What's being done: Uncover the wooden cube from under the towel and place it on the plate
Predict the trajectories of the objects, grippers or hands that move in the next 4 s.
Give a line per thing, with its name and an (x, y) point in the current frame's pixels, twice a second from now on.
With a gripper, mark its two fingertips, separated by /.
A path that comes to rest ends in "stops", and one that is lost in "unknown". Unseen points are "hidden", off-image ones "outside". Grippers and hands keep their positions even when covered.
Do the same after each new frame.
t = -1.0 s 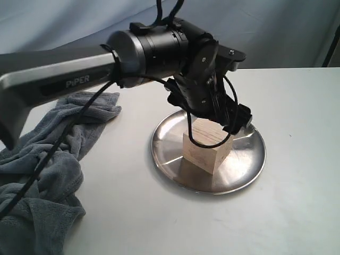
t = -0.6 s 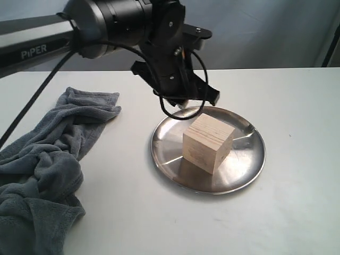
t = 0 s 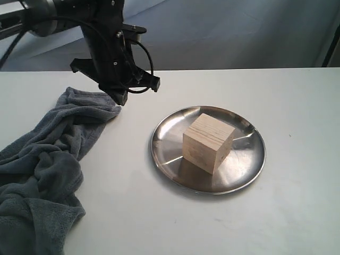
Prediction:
robot's left gripper: (125, 103)/(126, 103) (42, 109)/(42, 109) outside outside outside outside outside outside outside

